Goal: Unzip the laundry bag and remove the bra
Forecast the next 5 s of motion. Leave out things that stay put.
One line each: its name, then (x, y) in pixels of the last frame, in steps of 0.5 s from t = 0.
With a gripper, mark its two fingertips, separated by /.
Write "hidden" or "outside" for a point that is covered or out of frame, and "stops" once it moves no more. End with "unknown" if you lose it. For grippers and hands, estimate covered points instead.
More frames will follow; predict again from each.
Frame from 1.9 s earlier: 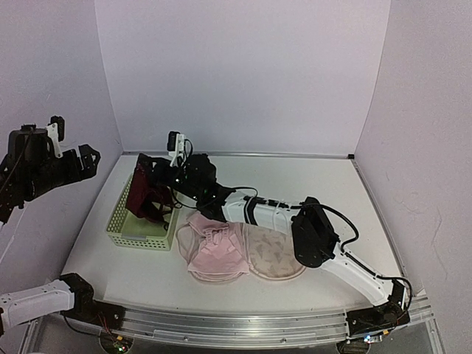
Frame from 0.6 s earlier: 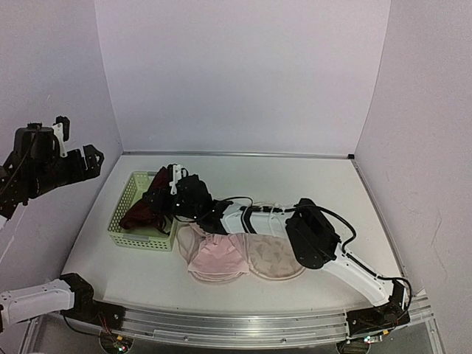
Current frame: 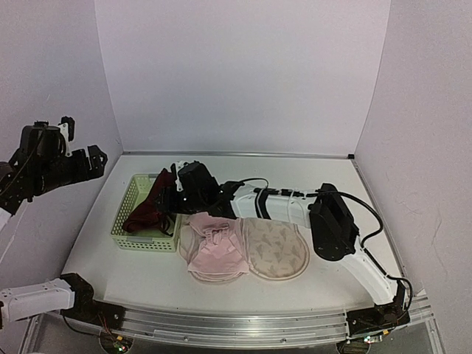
dark red bra: (153, 204) (154, 204) (154, 204) (154, 204) (154, 204) (156, 204) (159, 202) (174, 202) (192, 204) (195, 208) (197, 210)
pink bra: (218, 242) (218, 242) (218, 242) (218, 242) (218, 242) (215, 242) (212, 242) (231, 236) (249, 222) (221, 202) (206, 199)
green perforated basket: (149, 213) (149, 213) (149, 213) (149, 213) (149, 213) (151, 213) (155, 211) (170, 213) (187, 216) (192, 218) (194, 219)
peach floral laundry bag: (244, 243) (244, 243) (244, 243) (244, 243) (244, 243) (244, 243) (245, 244) (258, 246) (274, 252) (281, 254) (284, 255)
robot's left gripper: (76, 166)/(106, 158) (83, 164)/(113, 157) (106, 183)/(135, 178) (108, 207)/(135, 201) (111, 212)/(134, 207) (121, 215)/(138, 212) (128, 216)/(138, 213) (142, 216)/(152, 214) (162, 216)/(171, 216) (161, 221)/(177, 220) (122, 177)/(144, 171)
robot's right gripper: (154, 202)/(171, 204) (185, 193)/(204, 191) (225, 220)/(242, 217) (222, 228)/(238, 226) (220, 236)/(235, 235) (212, 235)/(224, 236) (216, 240)/(217, 240) (237, 221)/(238, 221) (257, 199)/(258, 199) (229, 171)/(229, 171) (197, 174)/(197, 175)

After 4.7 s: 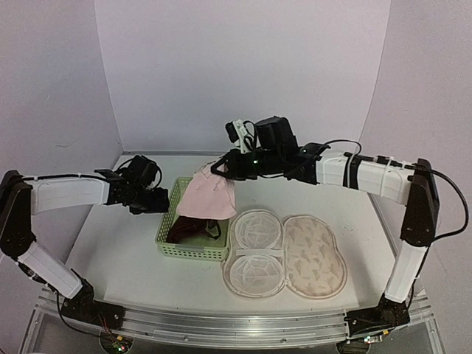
dark red bra: (197, 210) (197, 209) (197, 208) (197, 208) (197, 208) (197, 208) (192, 207) (180, 203) (166, 198) (156, 195) (156, 195)
pink bra: (208, 193) (203, 204) (199, 215) (198, 218) (199, 218) (199, 218) (192, 217) (179, 213) (164, 208) (152, 204) (152, 204)
green perforated basket: (194, 219) (195, 219) (195, 219) (195, 219) (195, 219) (195, 219) (189, 218) (176, 214) (161, 209) (150, 206) (150, 206)
robot's left gripper: (148, 206)/(168, 204) (114, 170)/(136, 163) (114, 176)/(137, 170) (115, 177)/(138, 171) (115, 178)/(140, 173) (111, 176)/(140, 170) (108, 172)/(137, 167) (107, 171)/(136, 166) (107, 173)/(136, 168) (112, 174)/(140, 169) (116, 171)/(145, 167)
robot's right gripper: (212, 170)/(213, 170) (190, 183)/(190, 183) (196, 213)/(202, 214) (202, 198)/(214, 199) (218, 193)/(234, 192) (223, 213)/(247, 215) (206, 215)/(230, 223) (175, 204)/(196, 215) (160, 197)/(180, 209) (204, 198)/(228, 204) (282, 206)/(308, 208)

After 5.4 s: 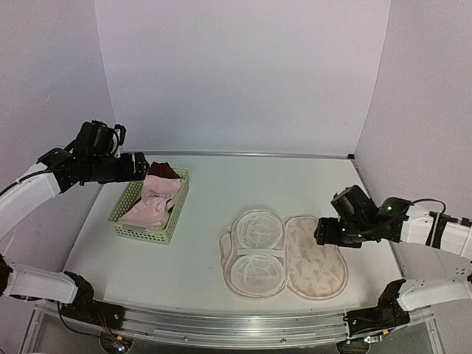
peach floral laundry bag: (284, 255) (284, 255) (284, 255) (284, 254) (283, 250) (279, 244) (268, 243) (258, 248) (255, 251) stops
robot's left gripper: (119, 171)/(148, 167) (121, 170)/(149, 166) (120, 169)/(149, 165) (120, 169)/(148, 165) (120, 169)/(148, 165) (120, 169)/(148, 165) (119, 173)/(147, 170) (120, 174)/(148, 171) (126, 178)/(153, 175) (152, 182)/(177, 182) (202, 207)/(227, 211)
robot's right gripper: (316, 233)/(340, 236) (334, 251)/(353, 256) (334, 251)/(347, 254) (338, 251)/(343, 253) (337, 244)/(338, 244) (323, 205)/(323, 205) (283, 211)/(283, 211) (242, 234)/(243, 234) (235, 228)/(247, 229) (269, 233)/(286, 231) (294, 254)/(312, 253)

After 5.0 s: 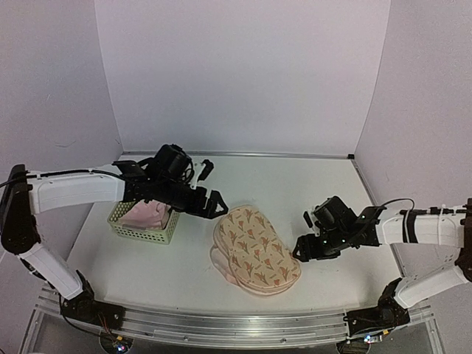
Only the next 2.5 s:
peach floral laundry bag: (255, 251) (255, 251) (254, 251) (247, 236) stops
robot's left gripper: (202, 207)/(227, 211) (226, 224)/(250, 226) (228, 236)/(253, 236) (233, 217)/(256, 214) (232, 206)/(255, 203) (209, 144)/(235, 144)
robot's right gripper: (294, 254)/(312, 253) (291, 258)/(307, 258) (288, 256)/(304, 256) (290, 254)/(307, 255) (288, 248)/(312, 250) (301, 204)/(329, 206)

